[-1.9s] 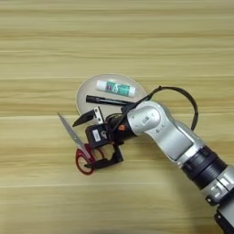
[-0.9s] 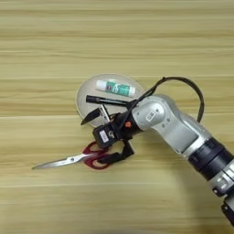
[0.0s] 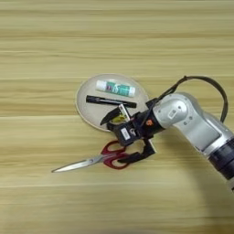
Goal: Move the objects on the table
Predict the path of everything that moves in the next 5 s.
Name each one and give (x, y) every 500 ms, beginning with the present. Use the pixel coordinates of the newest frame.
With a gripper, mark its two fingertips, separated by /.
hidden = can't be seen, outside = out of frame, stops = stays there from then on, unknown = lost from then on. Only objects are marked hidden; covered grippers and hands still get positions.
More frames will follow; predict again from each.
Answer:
red-handled scissors: (95, 159) (111, 159) (123, 158) (131, 145) (139, 132) (149, 124) (158, 119) (167, 114) (173, 110) (175, 109) (175, 109)
black tape roll with yellow core: (119, 122) (127, 116) (125, 113) (125, 113) (125, 113) (127, 112) (133, 108) (135, 107) stops
black marker pen: (111, 102) (112, 102) (111, 101) (111, 101) (111, 101) (113, 101) (116, 100) stops
round beige plate: (112, 103) (112, 103) (112, 103) (112, 103) (112, 103) (114, 102) (118, 101) stops
black robot gripper: (101, 125)/(118, 161) (117, 125)/(133, 162) (131, 119)/(145, 157) (142, 109)/(152, 146) (153, 100)/(160, 135) (164, 91)/(169, 125) (175, 86)/(178, 119) (185, 81)/(187, 114) (191, 78)/(193, 111) (193, 78)/(194, 111) (184, 65)/(182, 98)

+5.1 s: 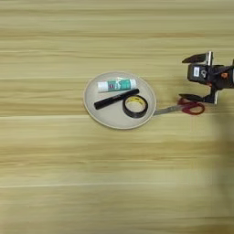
white and green glue stick: (117, 86) (117, 86) (117, 86) (117, 86) (117, 86) (117, 86) (117, 86) (117, 86) (117, 86) (119, 88) (120, 89)
round beige plate: (120, 101) (120, 101) (120, 101) (120, 101) (120, 101) (120, 101) (120, 101) (120, 101) (120, 101) (122, 103) (123, 104)
black robot gripper: (182, 62)/(179, 95) (165, 64)/(161, 98) (155, 71)/(150, 104) (146, 78)/(139, 110) (140, 81)/(132, 112) (141, 80)/(131, 108) (141, 86)/(131, 112) (143, 91)/(132, 118) (142, 91)/(131, 118) (139, 94)/(130, 122) (138, 96)/(130, 121)

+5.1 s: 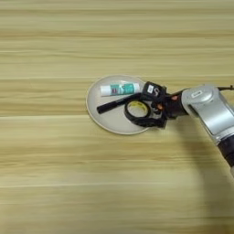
black tape roll with yellow core: (137, 111) (137, 107) (136, 103) (142, 96) (163, 87) (172, 85) (170, 84) (167, 89) (165, 92) stops
round beige plate: (123, 105) (123, 105) (123, 105) (123, 105) (123, 105) (123, 105) (123, 105) (123, 105) (123, 105) (121, 105) (118, 105)
black robot gripper: (137, 96)/(130, 120) (137, 94)/(130, 117) (136, 92)/(130, 114) (143, 85)/(137, 106) (166, 77)/(158, 96) (175, 75)/(166, 94) (174, 75)/(165, 94) (170, 80)/(161, 98) (167, 83)/(159, 102) (166, 82)/(157, 101) (165, 78)/(154, 99)

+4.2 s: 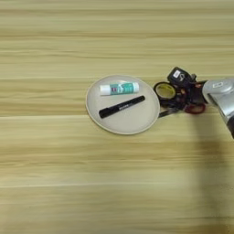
white and green glue stick: (120, 89) (117, 89) (115, 89) (112, 90) (112, 90) (112, 90) (112, 90) (112, 90) (112, 90) (111, 90) (110, 94)
black marker pen: (122, 106) (119, 107) (116, 107) (113, 107) (112, 107) (112, 107) (112, 107) (112, 107) (112, 107) (112, 108) (113, 109)
round beige plate: (123, 105) (120, 105) (117, 105) (113, 105) stops
black robot gripper: (167, 84)/(158, 102) (166, 80)/(155, 100) (164, 76)/(153, 98) (162, 73)/(148, 97) (157, 69)/(141, 92) (140, 68)/(125, 91) (132, 68)/(117, 91) (124, 75)/(110, 98) (119, 78)/(107, 100) (116, 83)/(107, 99) (116, 90)/(109, 102)

